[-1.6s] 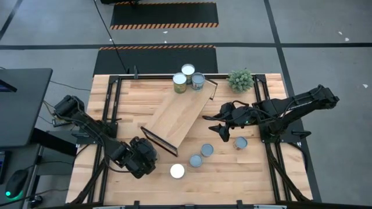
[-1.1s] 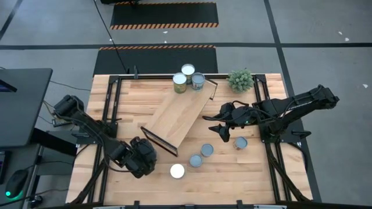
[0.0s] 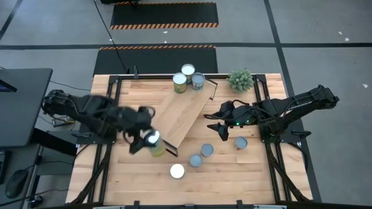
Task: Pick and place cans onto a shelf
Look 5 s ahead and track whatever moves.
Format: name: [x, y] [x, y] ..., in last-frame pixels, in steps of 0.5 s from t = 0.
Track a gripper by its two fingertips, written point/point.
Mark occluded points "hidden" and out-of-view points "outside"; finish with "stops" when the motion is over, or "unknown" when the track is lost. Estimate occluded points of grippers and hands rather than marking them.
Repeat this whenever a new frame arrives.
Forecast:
green-labelled can: [155, 143] [162, 117] [167, 100] [169, 97] [170, 95] stops
robot's left gripper: [156, 134]/[155, 146] [165, 103]/[167, 115] [168, 89]/[170, 100] [171, 87]/[171, 98] [171, 87]/[171, 99] [172, 86]/[172, 99] [173, 84]/[173, 97] [174, 78]/[175, 92] [168, 90]/[168, 104] [166, 106]/[166, 118] [168, 118]/[168, 128]
robot's right gripper: [207, 126]/[211, 117] [207, 123]/[211, 114] [206, 114]/[211, 106] [206, 112]/[211, 104] [205, 112]/[210, 104] [204, 111]/[209, 103] [204, 111]/[209, 104] [204, 111]/[209, 104] [209, 125]/[211, 115] [212, 134]/[213, 123] [216, 139]/[216, 126]

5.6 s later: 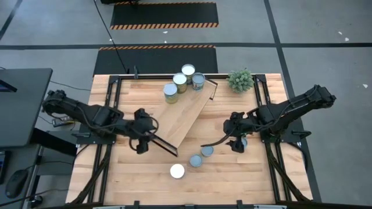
robot's left gripper: [157, 129]/[158, 137] [148, 136]/[150, 143] [144, 138]/[146, 145] [148, 156]/[150, 164] [154, 167]/[155, 180] [160, 169]/[162, 181] [165, 168]/[169, 179] [166, 171]/[168, 183] [163, 171]/[164, 184] [164, 172]/[166, 183] [165, 171]/[168, 185]
robot's right gripper: [226, 144]/[226, 131] [237, 145]/[239, 132] [239, 146]/[242, 132] [224, 150]/[224, 136] [208, 160]/[207, 145] [192, 169]/[191, 154] [184, 169]/[188, 155] [181, 170]/[185, 156] [183, 169]/[187, 155] [191, 173]/[192, 159] [192, 172]/[193, 158]

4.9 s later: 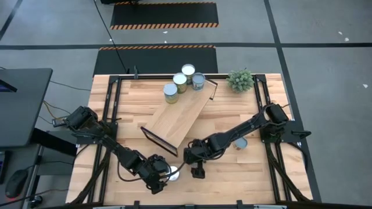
large can with shiny lid: [173, 174] [175, 175] [176, 177] [178, 180] [175, 172] [167, 150] [163, 126] [162, 112] [160, 105] stops
robot's left gripper: [165, 171]/[167, 186] [173, 167]/[175, 183] [178, 168]/[179, 184] [180, 169]/[181, 182] [182, 174]/[182, 187] [170, 145]/[173, 158] [163, 116]/[169, 125] [157, 98]/[167, 105] [157, 97]/[167, 104] [158, 97]/[168, 104] [159, 100]/[169, 108]
robot's right gripper: [192, 172]/[193, 158] [190, 173]/[191, 158] [192, 170]/[192, 156] [195, 161]/[196, 146] [200, 149]/[202, 133] [201, 134]/[206, 119] [209, 118]/[217, 105] [210, 114]/[218, 102] [210, 115]/[218, 102] stops

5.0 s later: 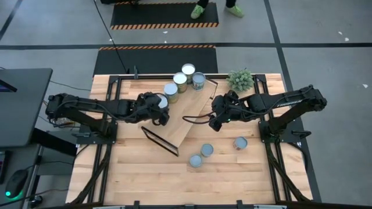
robot's left gripper: [159, 100]/[169, 108] [160, 101]/[171, 111] [160, 99]/[169, 112] [161, 96]/[168, 110] [161, 94]/[169, 108] [159, 91]/[168, 105] [162, 90]/[171, 103] [142, 81]/[153, 93] [139, 95]/[148, 106] [147, 95]/[156, 107] [147, 93]/[155, 106]
robot's right gripper: [207, 115]/[215, 103] [207, 116]/[215, 103] [207, 116]/[214, 104] [207, 116]/[214, 104] [207, 117]/[214, 105] [206, 117]/[213, 104] [206, 117]/[213, 104] [205, 117]/[213, 104] [206, 116]/[213, 104] [205, 116]/[213, 104] [211, 131]/[215, 118]

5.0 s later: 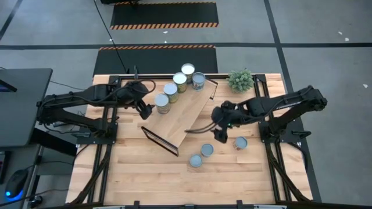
small orange-labelled can: [240, 143] [240, 143] [240, 143] [240, 143] [239, 138] [226, 122] [212, 105] [196, 94] [193, 92] stops
robot's left gripper: [147, 93]/[155, 106] [147, 91]/[156, 104] [147, 91]/[156, 104] [146, 92]/[154, 105] [146, 92]/[154, 105] [147, 86]/[156, 98] [147, 83]/[156, 95] [145, 84]/[154, 95] [147, 88]/[154, 100] stops
robot's right gripper: [211, 131]/[215, 118] [228, 143]/[233, 131] [235, 144]/[242, 132] [235, 148]/[242, 137] [239, 146]/[245, 138] [225, 130]/[230, 123] [209, 113]/[214, 104] [192, 100]/[197, 92] [191, 100]/[196, 92] stops

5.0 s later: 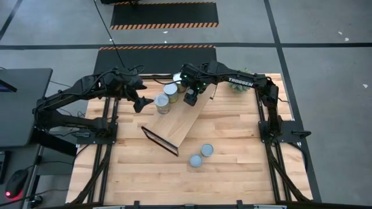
robot's left gripper: [147, 88]/[154, 100] [147, 88]/[153, 101] [145, 90]/[152, 102] [142, 93]/[148, 105] [142, 95]/[148, 107] stops
robot's right gripper: [188, 100]/[194, 90] [188, 101]/[194, 90] [188, 99]/[190, 86] [191, 113]/[193, 100] [192, 113]/[198, 103] [185, 107]/[192, 98] [195, 119]/[198, 107] [204, 146]/[204, 133] [205, 156]/[203, 141] [207, 155]/[205, 141] [207, 149]/[206, 138]

